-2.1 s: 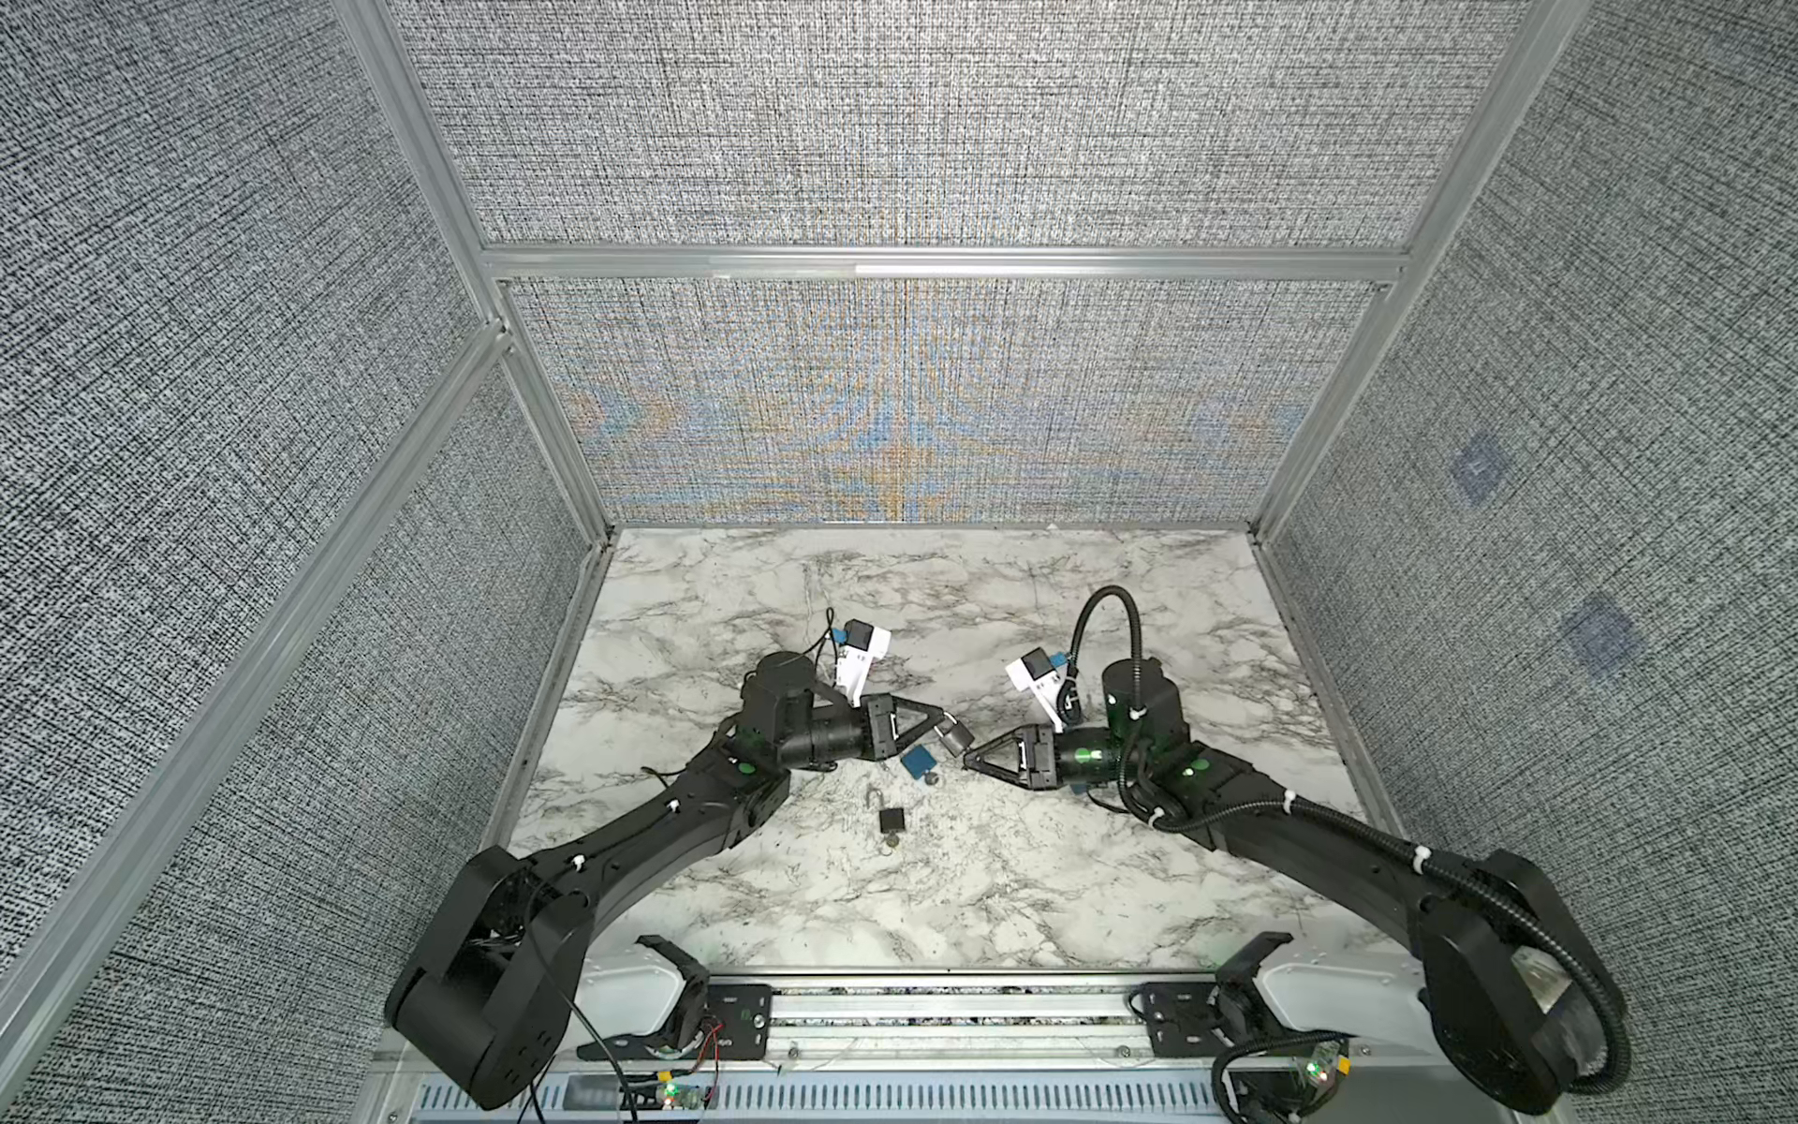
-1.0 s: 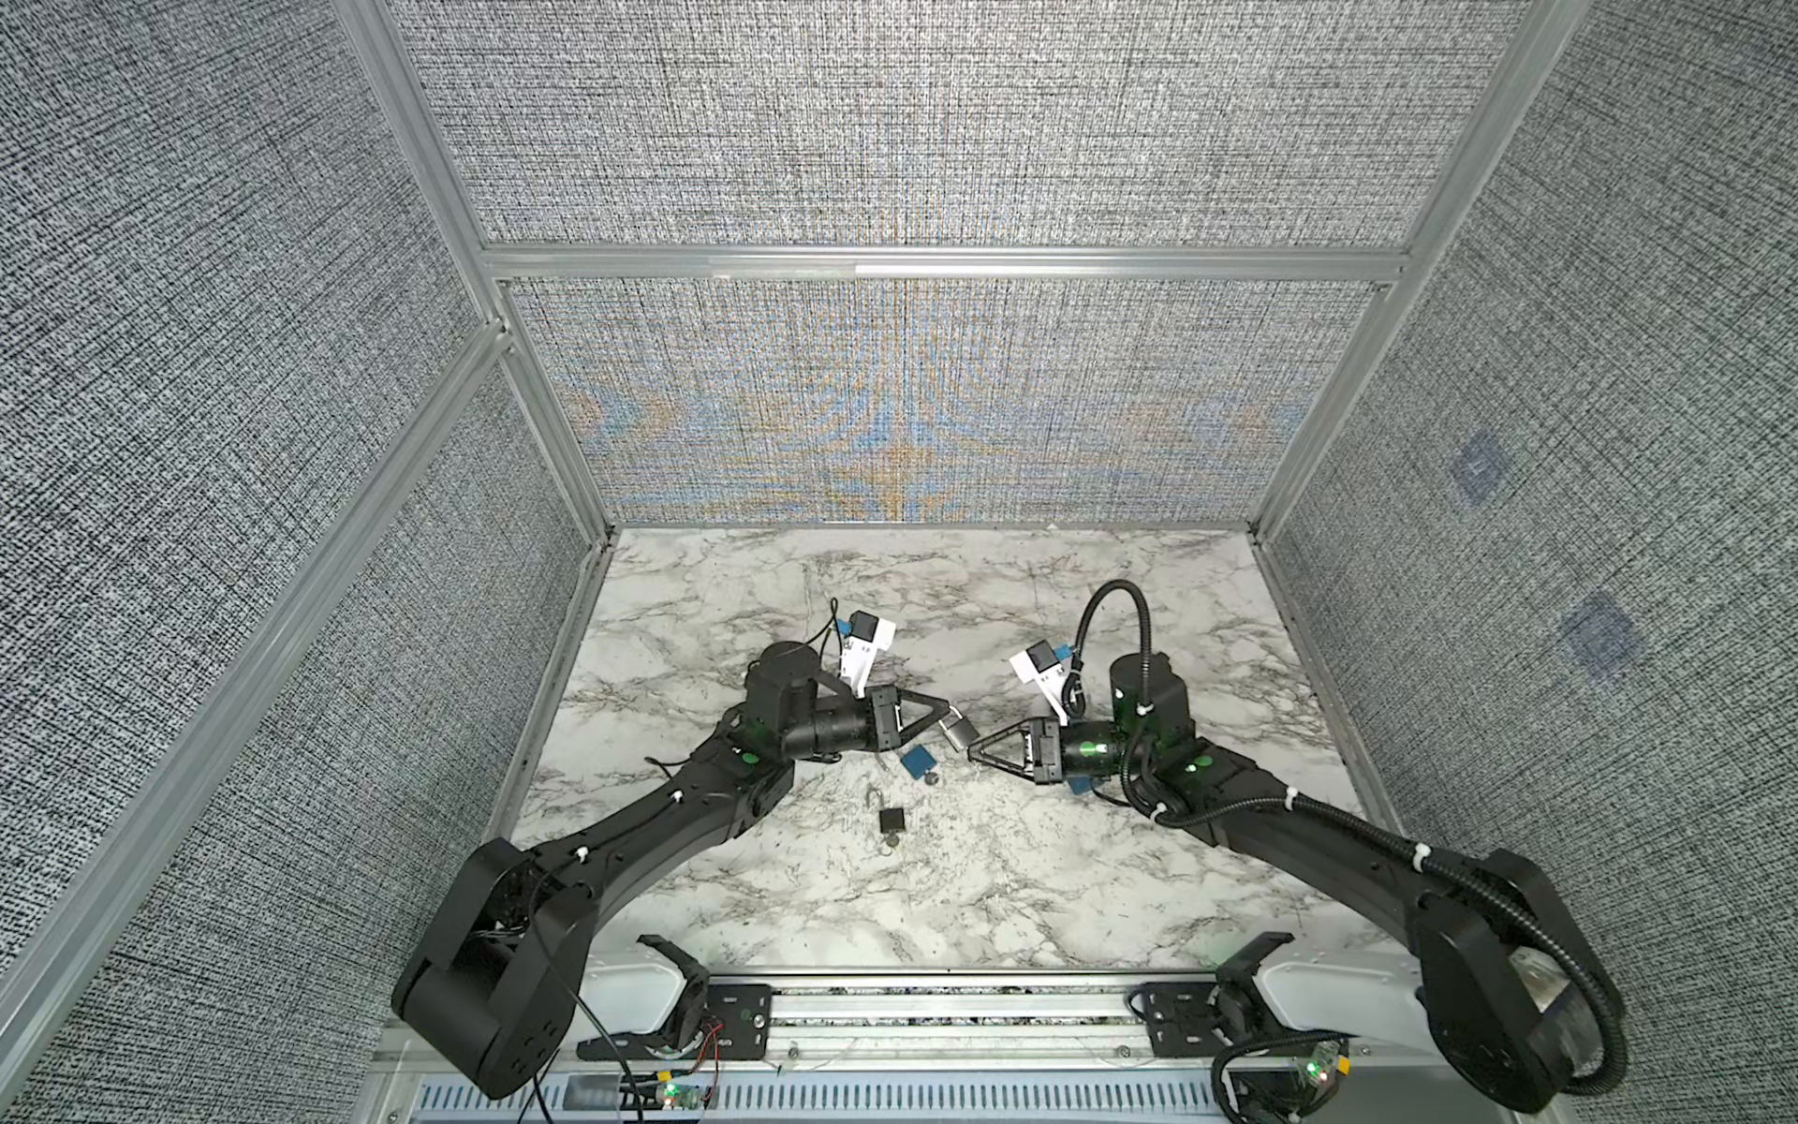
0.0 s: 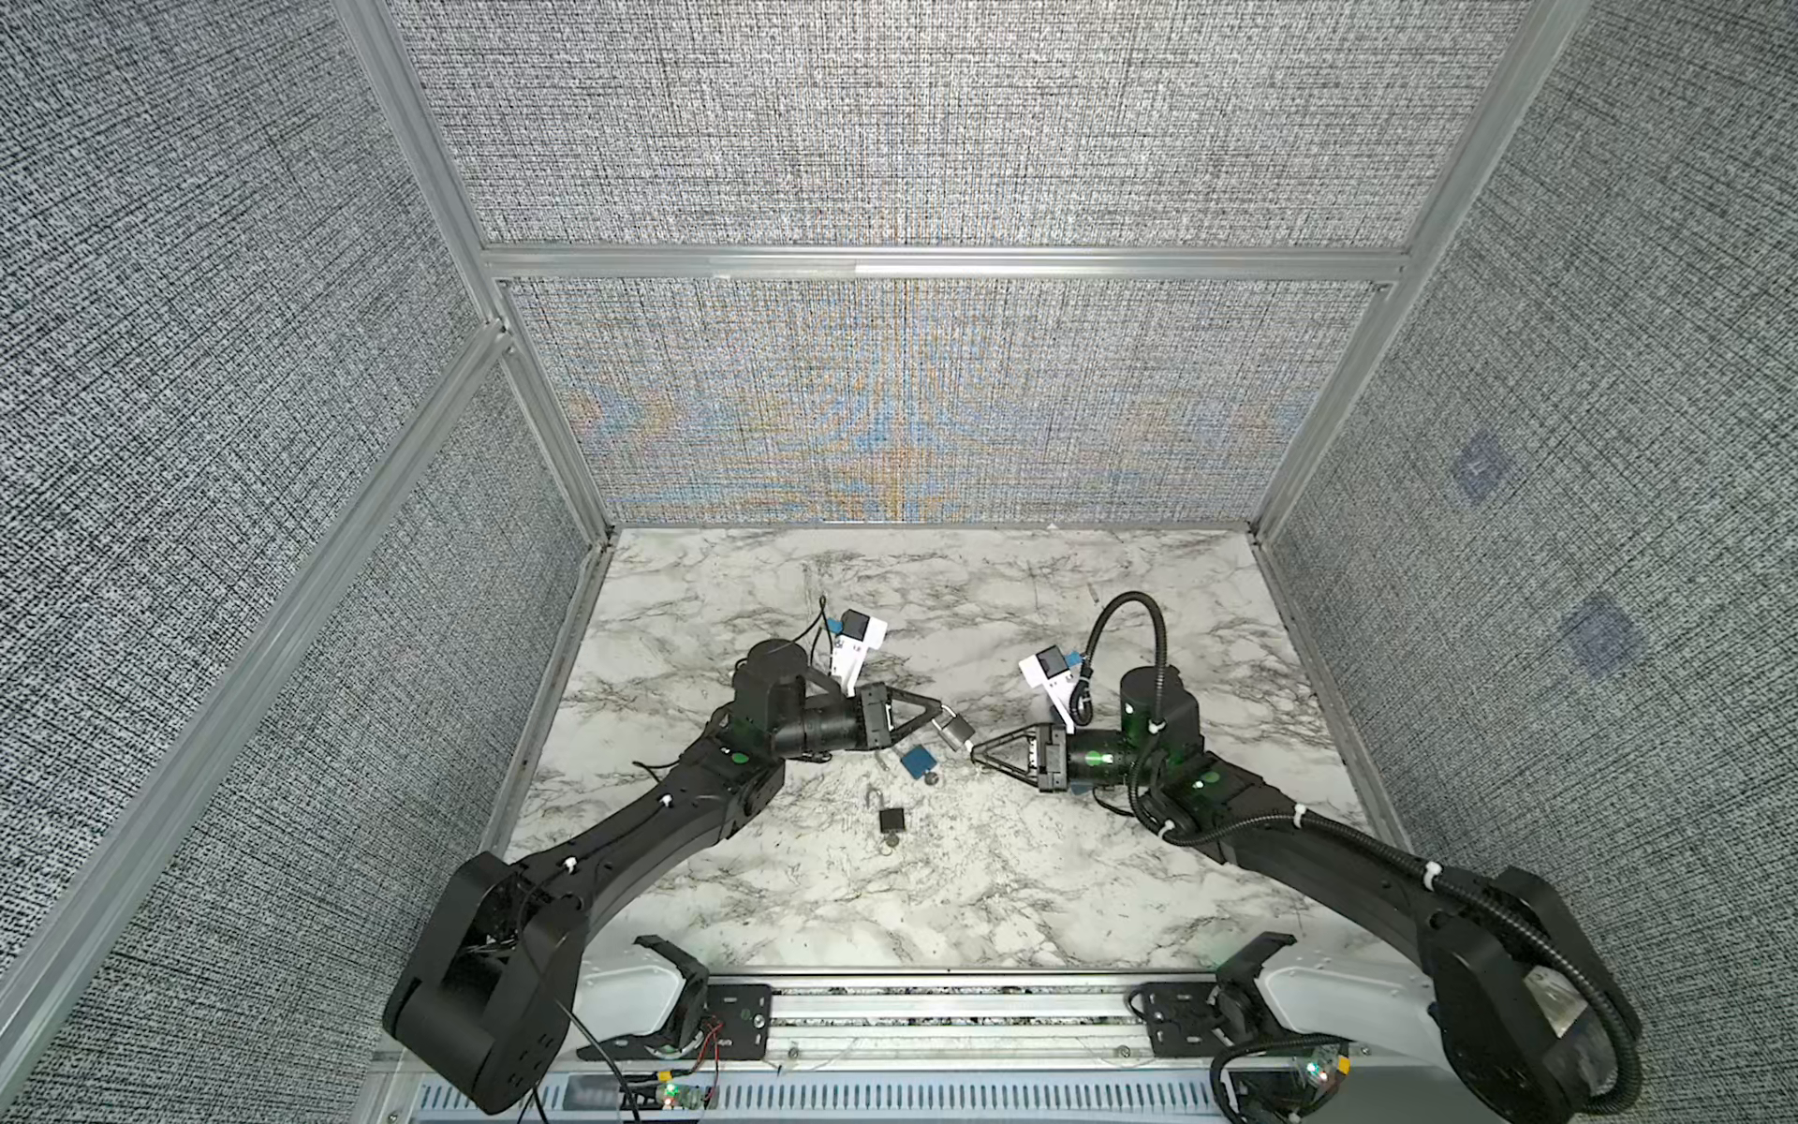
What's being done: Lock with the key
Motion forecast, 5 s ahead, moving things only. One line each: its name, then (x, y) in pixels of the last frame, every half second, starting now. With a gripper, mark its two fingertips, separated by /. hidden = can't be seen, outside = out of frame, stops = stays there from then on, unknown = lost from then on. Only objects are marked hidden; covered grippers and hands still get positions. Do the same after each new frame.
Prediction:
black padlock: (952, 725) (943, 711) (950, 717) (984, 758) (1046, 819) (1084, 848) stops
small metal key: (972, 750) (977, 762) (1004, 750) (1057, 729) (1112, 725) (1133, 740) (1135, 762) (1130, 804) (1119, 830) (1109, 846) (1107, 848)
left gripper: (941, 702)/(941, 708) (932, 688)/(932, 694) (939, 693)/(939, 698) (978, 731)/(976, 736) (1046, 791)/(1043, 797) (1086, 820)/(1083, 828) (1096, 829)/(1090, 837) (1091, 820)/(1085, 830) (1072, 788)/(1068, 798) (1052, 758)/(1049, 767) (1034, 747)/(1032, 755)
right gripper: (972, 750)/(972, 756) (979, 764)/(979, 770) (1005, 751)/(1005, 757) (1055, 729)/(1055, 735) (1111, 728)/(1111, 733) (1130, 744)/(1130, 749) (1132, 767)/(1132, 773) (1130, 807)/(1130, 813) (1118, 831)/(1119, 838) stops

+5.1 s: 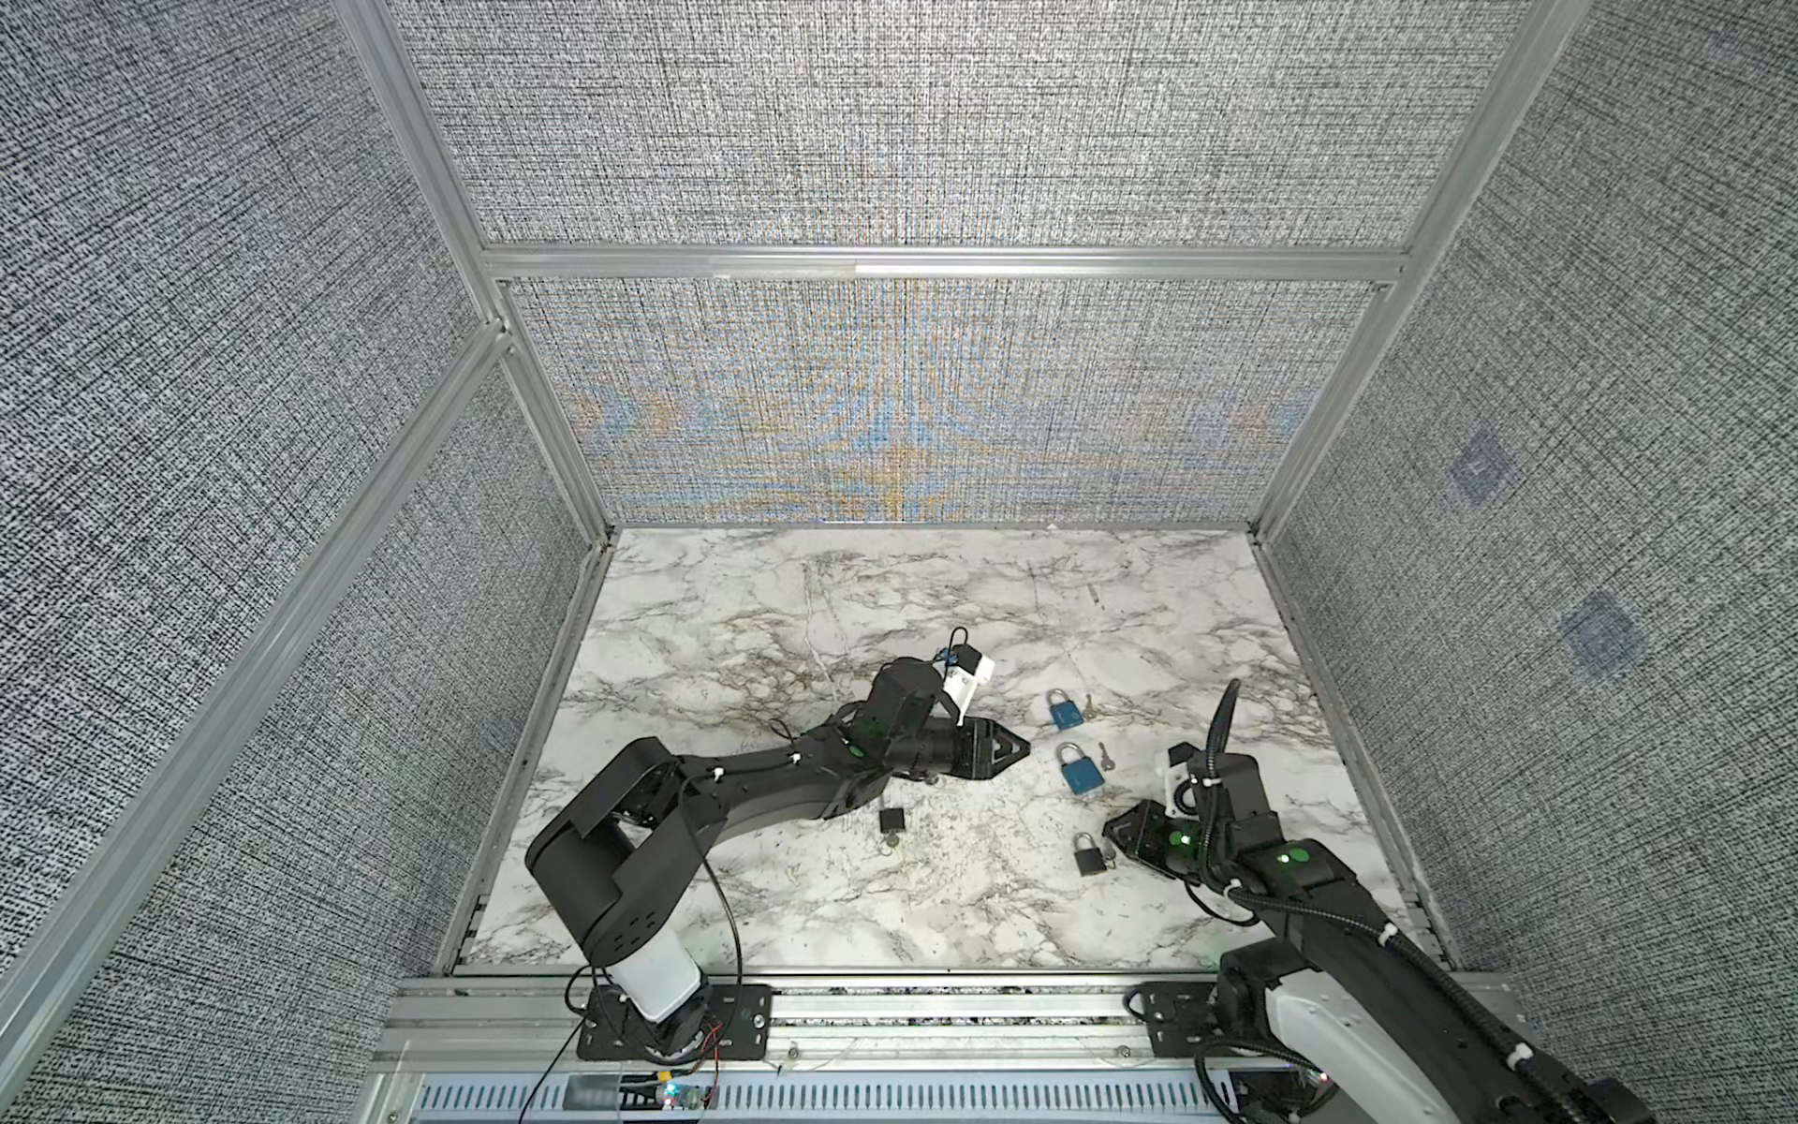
left gripper: (1031, 745)/(1028, 753) (930, 712)/(930, 720) (862, 713)/(861, 722) (830, 725)/(830, 733) (832, 726)/(832, 734) (832, 728)/(832, 737) (832, 729)/(832, 737) (837, 723)/(837, 731) (851, 727)/(851, 735) (886, 726)/(886, 734) (898, 725)/(898, 733)
right gripper: (1104, 826)/(1104, 835) (1048, 768)/(1050, 776) (969, 740)/(974, 753) (919, 739)/(929, 758) (900, 753)/(921, 766) (897, 765)/(924, 753) (900, 770)/(925, 753) (904, 770)/(928, 753) (914, 770)/(934, 751) stops

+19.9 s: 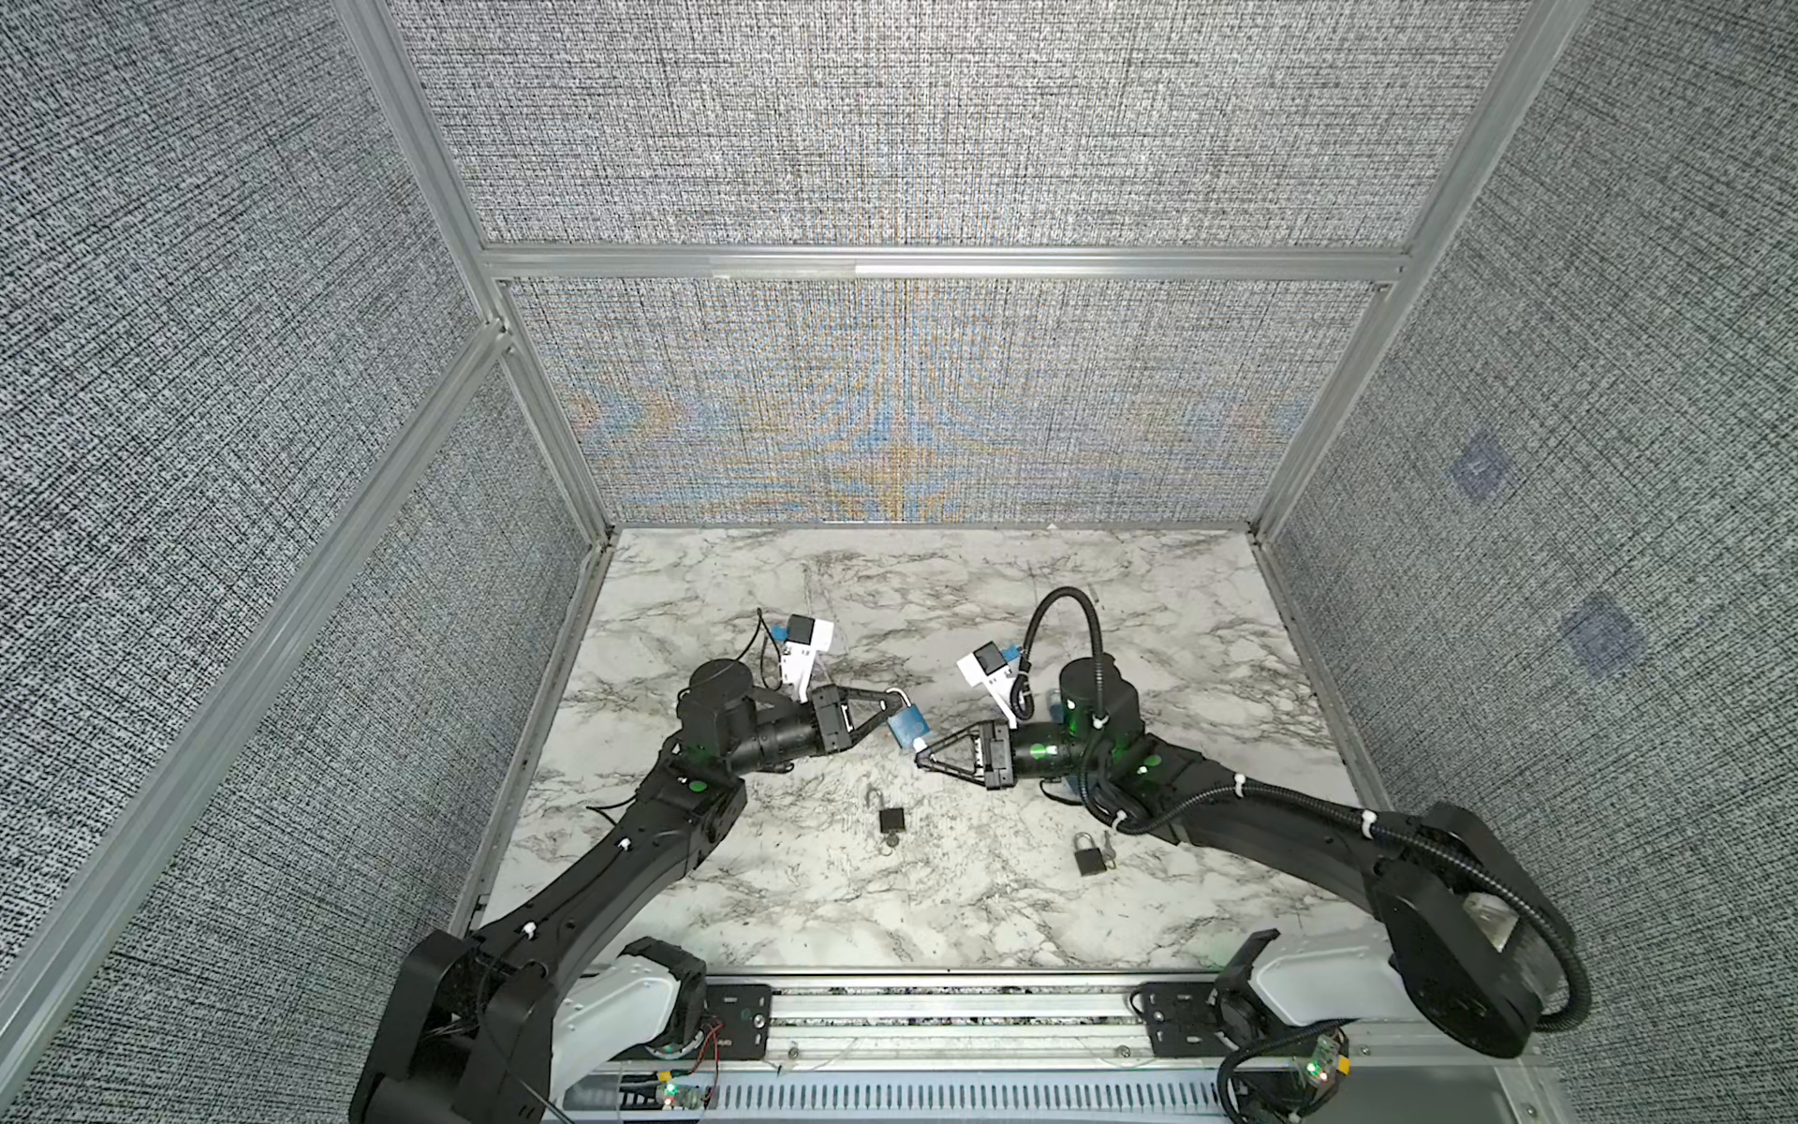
blue padlock: (907, 722) (893, 688) (907, 695) (944, 711) (961, 710) stops
small metal key: (921, 753) (941, 762) (1006, 717) (1040, 692) (1027, 694) (1014, 696) (1004, 697) (1000, 695) hidden hidden hidden
left gripper: (902, 694)/(902, 702) (891, 666)/(891, 672) (907, 673)/(907, 681) (945, 686)/(942, 694) (964, 686)/(959, 694) (982, 686)/(977, 694) (979, 684)/(973, 692) (961, 669)/(957, 678) (913, 675)/(911, 685) (848, 700)/(846, 711) (823, 719)/(823, 731)
right gripper: (916, 756)/(916, 762) (938, 770)/(938, 776) (1003, 720)/(1003, 726) (1037, 695)/(1037, 700) (1024, 697)/(1025, 702) (1011, 699)/(1014, 705) (1001, 696)/(1004, 703) (996, 689)/(999, 697) (959, 730)/(965, 743) (899, 804)/(910, 823) (874, 815)/(891, 840)

